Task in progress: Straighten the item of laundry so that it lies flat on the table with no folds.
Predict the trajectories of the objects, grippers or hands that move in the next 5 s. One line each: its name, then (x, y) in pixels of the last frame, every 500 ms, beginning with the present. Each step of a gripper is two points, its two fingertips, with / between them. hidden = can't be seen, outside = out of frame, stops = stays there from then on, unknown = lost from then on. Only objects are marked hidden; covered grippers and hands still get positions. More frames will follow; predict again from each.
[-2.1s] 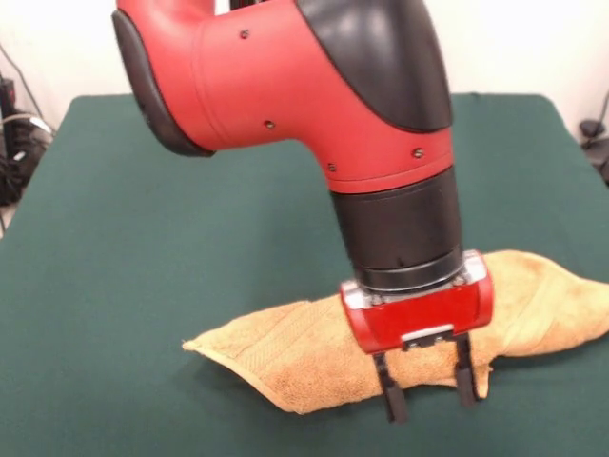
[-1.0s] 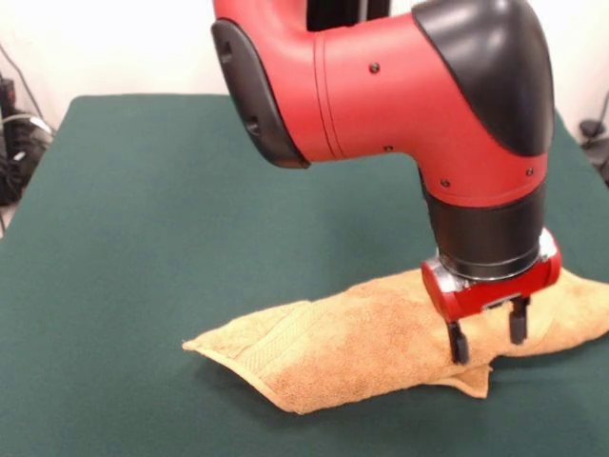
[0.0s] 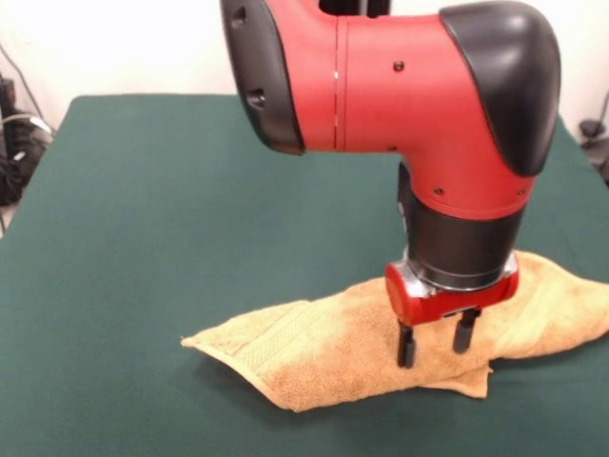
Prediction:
gripper: (463, 352)/(422, 363) (449, 362)/(406, 371) (464, 393)/(416, 402) (445, 396)/(397, 404) (444, 381)/(398, 389) (443, 384)/(399, 393) (447, 390)/(405, 399) (449, 393)/(406, 402) (453, 385)/(410, 395) (474, 374)/(428, 385) (474, 375)/(428, 386)

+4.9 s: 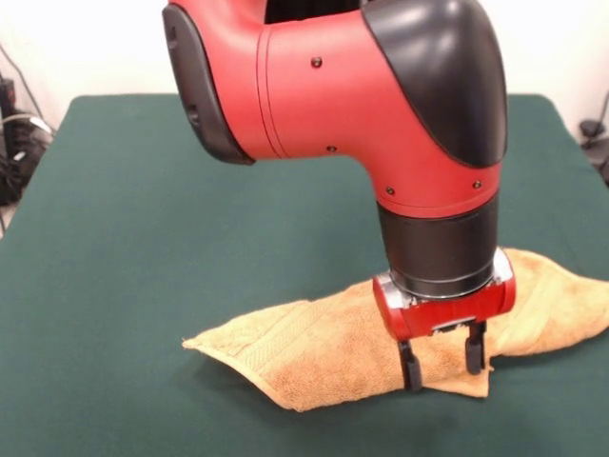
gripper: (475, 374)/(429, 385) (473, 377)/(428, 388) (469, 381)/(426, 392) (480, 384)/(437, 395) (490, 402)/(447, 413) (491, 404)/(449, 415) (480, 408)/(480, 408) (479, 408)/(479, 408) (474, 431)/(474, 431) outside outside

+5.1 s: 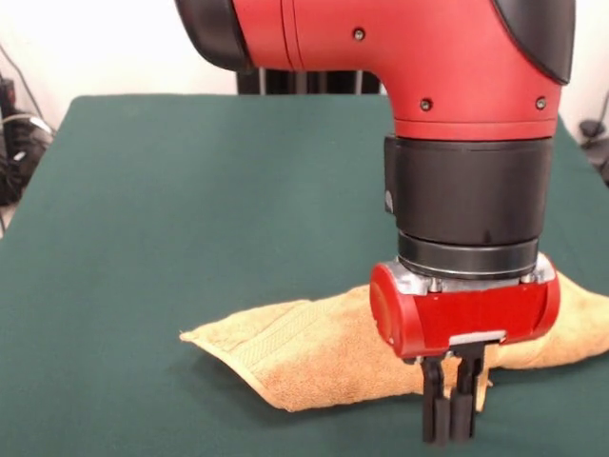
orange towel: (400, 337) (400, 337) (400, 337) (400, 337) (400, 337) (400, 337) (400, 337) (400, 337) (400, 337) (399, 333) (399, 320)
gripper: (457, 450)/(457, 450) (449, 345)/(449, 345) (443, 364)/(443, 364) (445, 445)/(445, 445) (474, 441)/(427, 451) (477, 442)/(429, 451) (482, 431)/(434, 441) (489, 398)/(441, 409) (493, 391)/(446, 402) (490, 393)/(447, 404) (484, 363)/(443, 375)

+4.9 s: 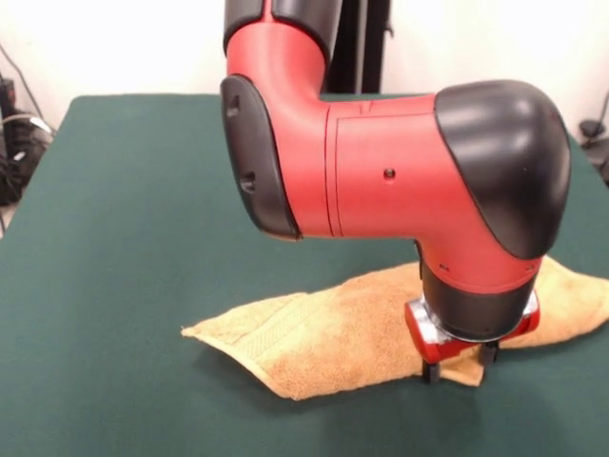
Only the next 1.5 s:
orange towel: (399, 323) (398, 309) stops
gripper: (485, 368)/(444, 380) (480, 351)/(440, 363) (457, 361)/(457, 361) (457, 361)/(457, 361)

